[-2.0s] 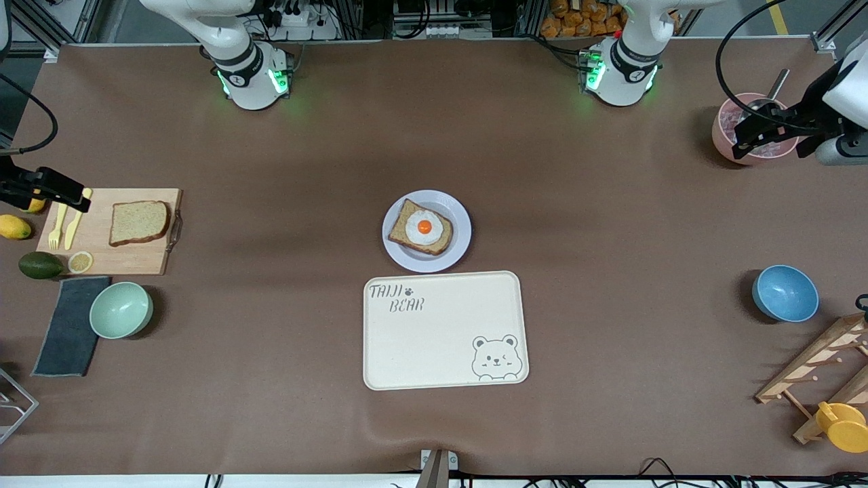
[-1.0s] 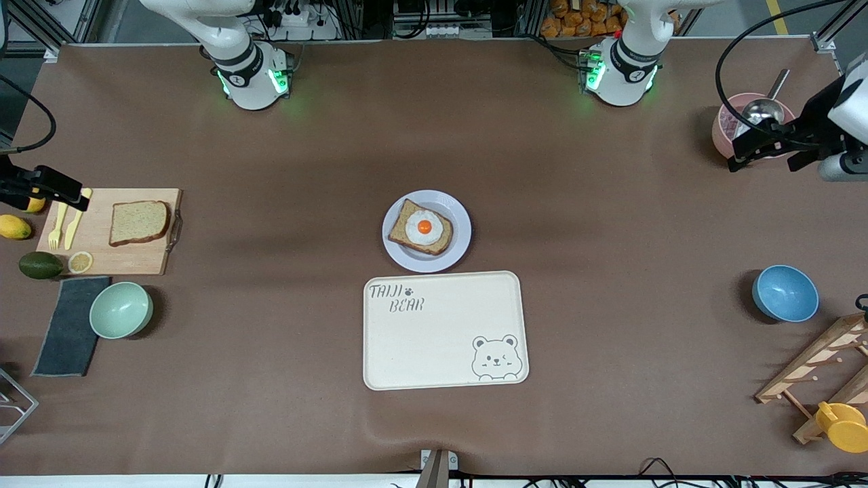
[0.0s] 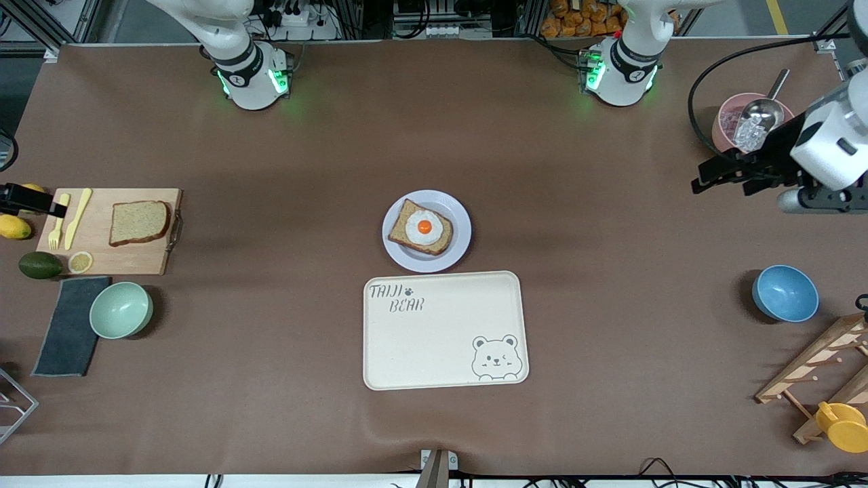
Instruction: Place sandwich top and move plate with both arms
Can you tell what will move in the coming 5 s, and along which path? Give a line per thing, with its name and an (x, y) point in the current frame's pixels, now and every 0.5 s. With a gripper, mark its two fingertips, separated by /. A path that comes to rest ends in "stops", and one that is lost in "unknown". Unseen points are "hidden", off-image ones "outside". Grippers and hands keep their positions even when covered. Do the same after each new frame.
robot's left gripper: (694, 190)/(740, 191) (644, 212)/(683, 215) (603, 230)/(640, 233) (587, 229)/(619, 234) (576, 240)/(601, 245) (571, 242)/(595, 247) (570, 243)/(595, 249) (569, 244)/(593, 250) (567, 243)/(592, 249) (572, 244)/(596, 250) (594, 241)/(616, 246)
robot's right gripper: (19, 211)/(63, 213) (22, 227)/(61, 226) (35, 231)/(71, 228) (52, 237)/(81, 232) (73, 237)/(96, 231) (85, 237)/(106, 231) (97, 235)/(113, 230) (104, 232)/(117, 228) (111, 230)/(120, 227) (115, 229)/(118, 228) (113, 233)/(114, 232)

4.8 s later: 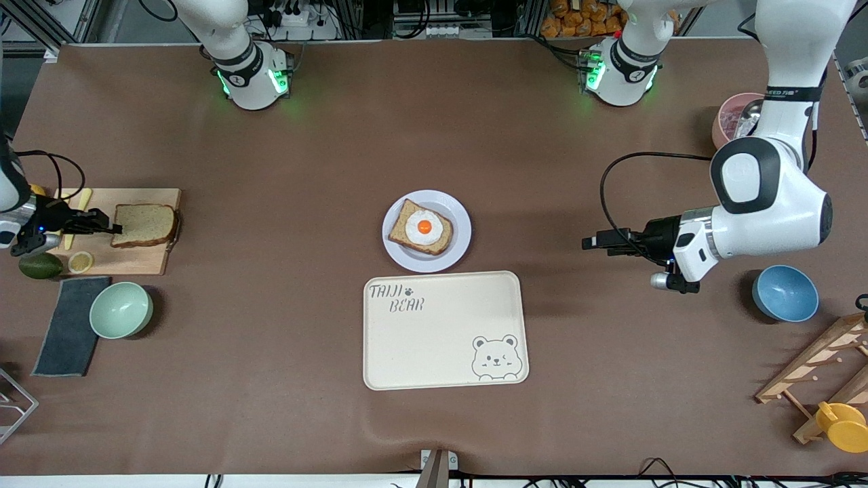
plain bread slice: (144, 225) (142, 222) (175, 214) (253, 210) (326, 216) (366, 222) (391, 227) (402, 227) (409, 225) (415, 224) (418, 225)
robot's left gripper: (584, 245)/(607, 251) (604, 239)/(625, 245) (603, 239)/(624, 244) (587, 237)/(607, 243) (574, 236)/(593, 242) (566, 240)/(586, 244) (560, 239)/(578, 243) (557, 239)/(574, 242) (562, 237)/(578, 240) (560, 238)/(574, 240) (550, 232)/(563, 232)
robot's right gripper: (117, 230)/(119, 230) (111, 229)/(112, 229) (143, 220)/(145, 220) (226, 212)/(228, 212) (302, 217)/(304, 217) (333, 221)/(336, 221) (369, 223)/(371, 224) (366, 225)/(368, 226) (382, 218)/(384, 218) (390, 220)/(392, 220) (392, 219)/(395, 219)

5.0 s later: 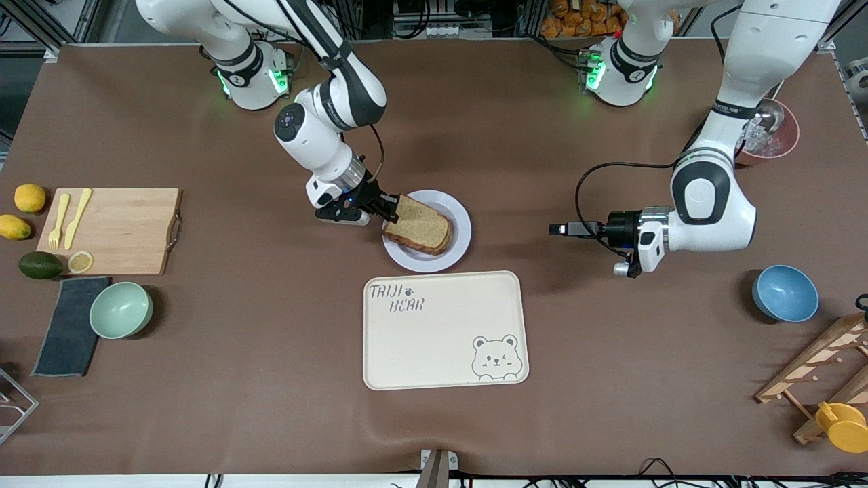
robot's left gripper: (549, 231)/(562, 232) (542, 231)/(554, 231) (520, 230)/(535, 230) (501, 228)/(517, 229) (479, 228)/(495, 227) (467, 230)/(482, 228) (462, 233)/(477, 232) (458, 232)/(473, 232) (451, 231)/(466, 232) stops
robot's right gripper: (392, 219)/(395, 219) (383, 216)/(407, 218) (351, 222)/(376, 227) (269, 236)/(295, 241) (191, 258)/(223, 263) (98, 254)/(139, 252) (3, 208)/(60, 207) outside/(52, 184) (7, 176)/(64, 173) (2, 183)/(61, 180) outside/(60, 181)

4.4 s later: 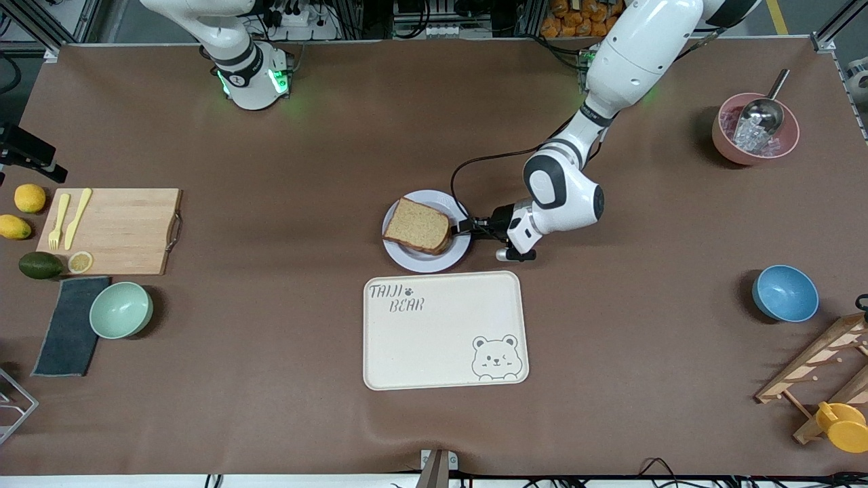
plain bread slice: (418, 225) (418, 225) (418, 225) (418, 225) (420, 234) (422, 243) (423, 251) (425, 253) (426, 256) (434, 264) (447, 281)
white round plate: (427, 230) (427, 230) (427, 230) (427, 230) (427, 231) (426, 231) (426, 232) (427, 235) (428, 240) (434, 248) (448, 264)
bread slice with fried egg: (422, 228) (422, 228) (422, 228) (422, 228) (420, 229) (419, 231) (418, 232) (419, 235) (420, 239) (426, 247) (438, 263)
robot's left gripper: (451, 231)/(465, 232) (450, 231)/(463, 232) (446, 229)/(457, 230) (446, 229)/(457, 231) (448, 230)/(457, 231) (451, 231)/(454, 232) (451, 232)/(453, 232) (452, 236)/(455, 236) (454, 241)/(456, 242) (460, 248)/(462, 249) (476, 265)/(479, 266)

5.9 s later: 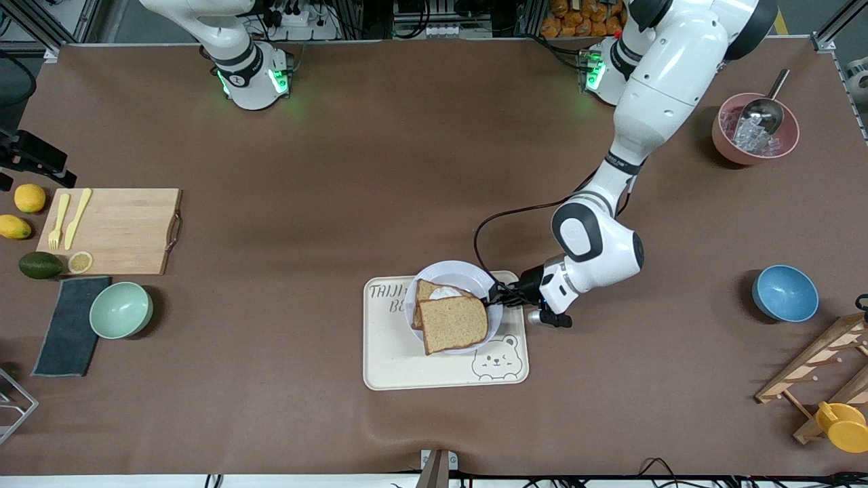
plain bread slice: (453, 324) (451, 332) (449, 340) (444, 341) stops
bread slice with fried egg: (443, 305) (442, 313) (441, 321) stops
robot's left gripper: (480, 304)/(483, 305) (478, 311)/(480, 312) (477, 318)/(480, 319) (472, 316)/(474, 317) (469, 318)/(480, 319) (471, 320)/(482, 322) (475, 315)/(485, 317) (485, 311)/(495, 312) (513, 311)/(523, 314) (560, 309)/(570, 313) (622, 296)/(634, 302)

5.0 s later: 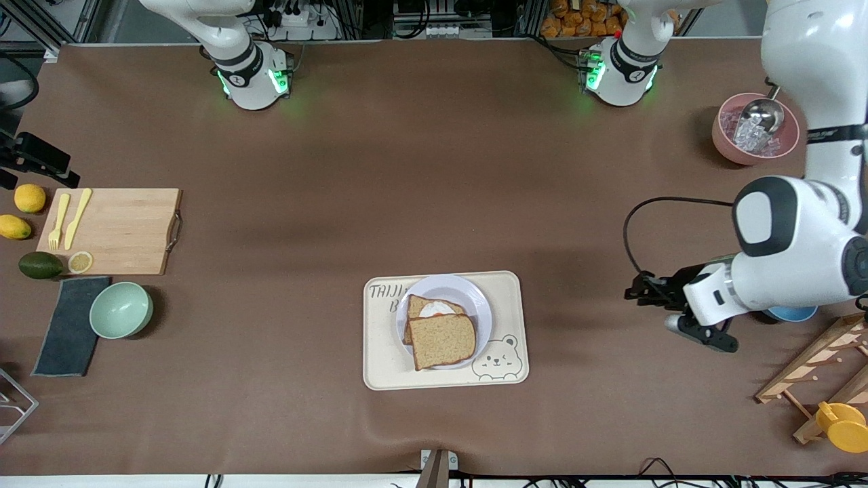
robot's left gripper: (627, 295)/(639, 300) (686, 256)/(710, 263) (731, 219)/(787, 230) (759, 208)/(819, 217) (739, 166)/(800, 169) (750, 166)/(810, 165) (754, 174)/(814, 173) (753, 170)/(814, 170) (761, 169)/(821, 168) (754, 164)/(815, 164) (749, 159)/(810, 159)

